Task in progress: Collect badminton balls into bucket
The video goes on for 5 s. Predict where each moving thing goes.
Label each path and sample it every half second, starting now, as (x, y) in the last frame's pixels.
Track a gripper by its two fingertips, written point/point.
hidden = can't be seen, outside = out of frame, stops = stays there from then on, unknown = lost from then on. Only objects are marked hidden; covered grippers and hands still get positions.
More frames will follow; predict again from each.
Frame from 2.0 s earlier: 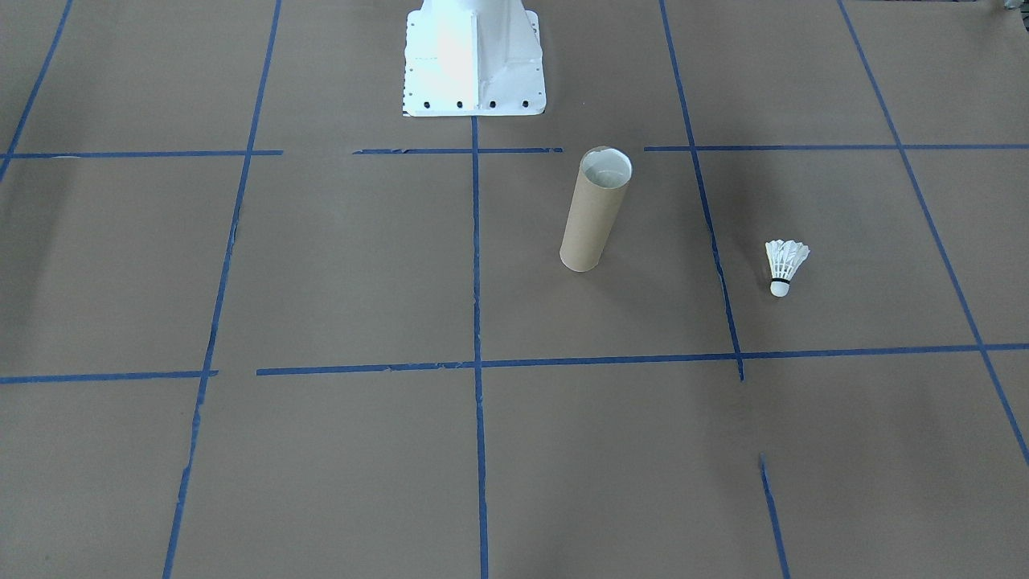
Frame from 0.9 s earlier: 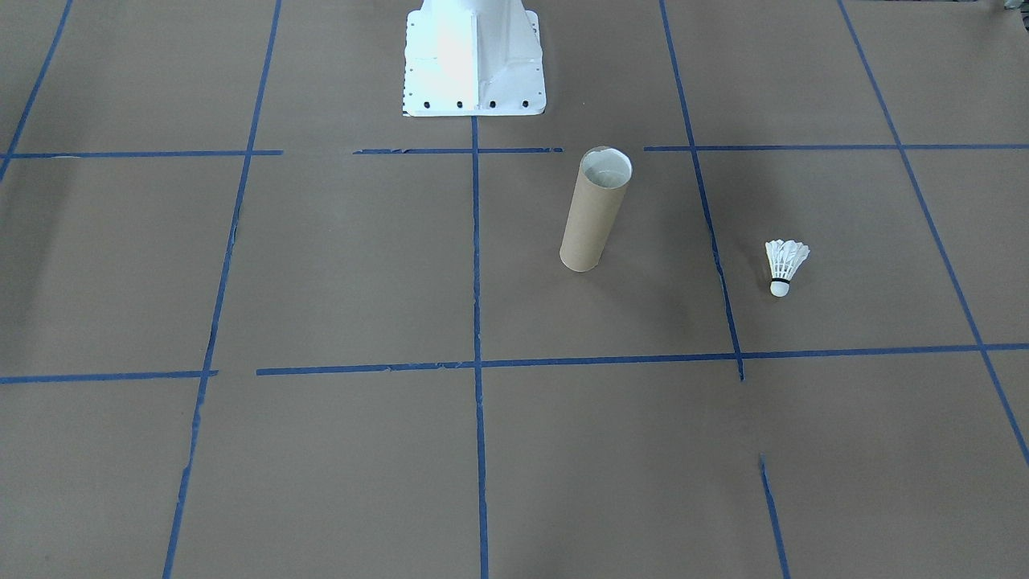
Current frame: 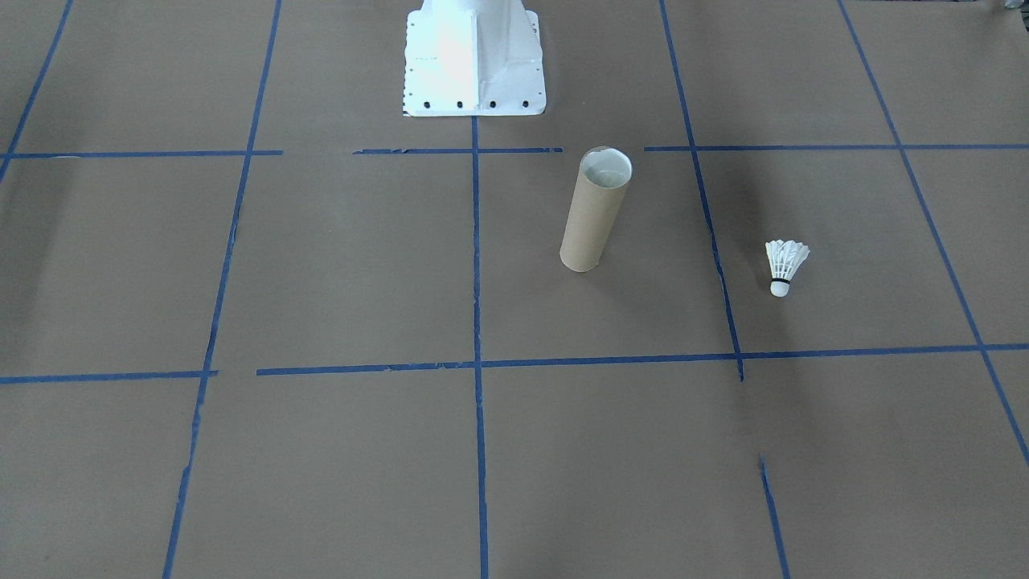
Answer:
white feather shuttlecock: (785, 264) (785, 264) (785, 264) (785, 264) (785, 264) (786, 264) (803, 261) (817, 255) (792, 226) (767, 197) (666, 139)
black robot gripper: outside outside outside (806, 224)/(816, 229) (799, 237)/(808, 241) (792, 251)/(800, 254) (805, 248)/(812, 252) (814, 240)/(821, 243) (786, 211)/(793, 214) (758, 181)/(766, 184) (653, 126)/(661, 128)

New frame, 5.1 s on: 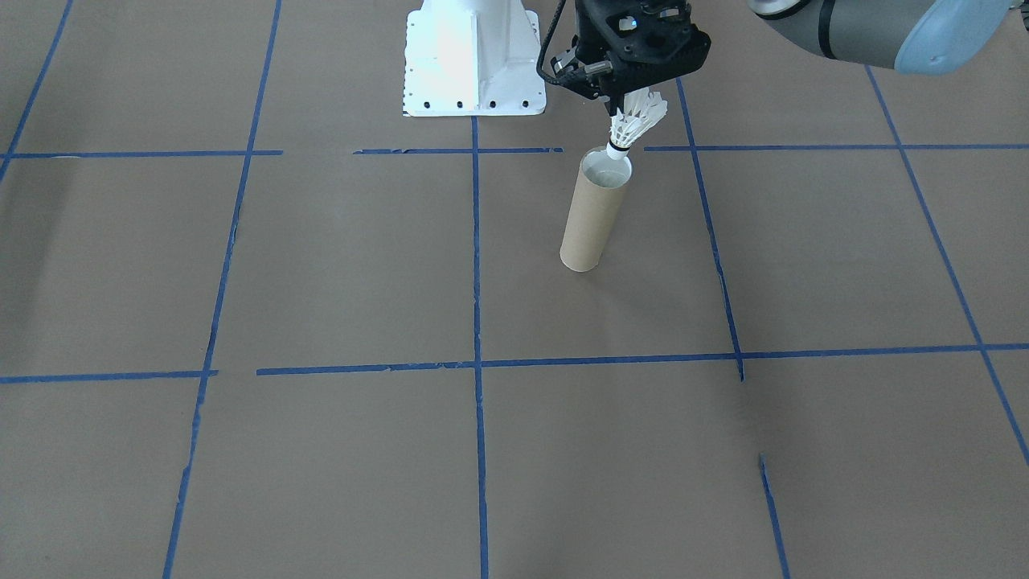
white feather shuttlecock: (633, 121) (633, 132) (629, 142) (617, 156) (606, 169) stops
black robot gripper: (619, 109)/(627, 111) (620, 122)/(628, 123) (617, 132)/(625, 133) (609, 139)/(621, 140) (643, 156)/(661, 158) (793, 205)/(807, 209) (944, 254)/(953, 260) outside outside outside outside

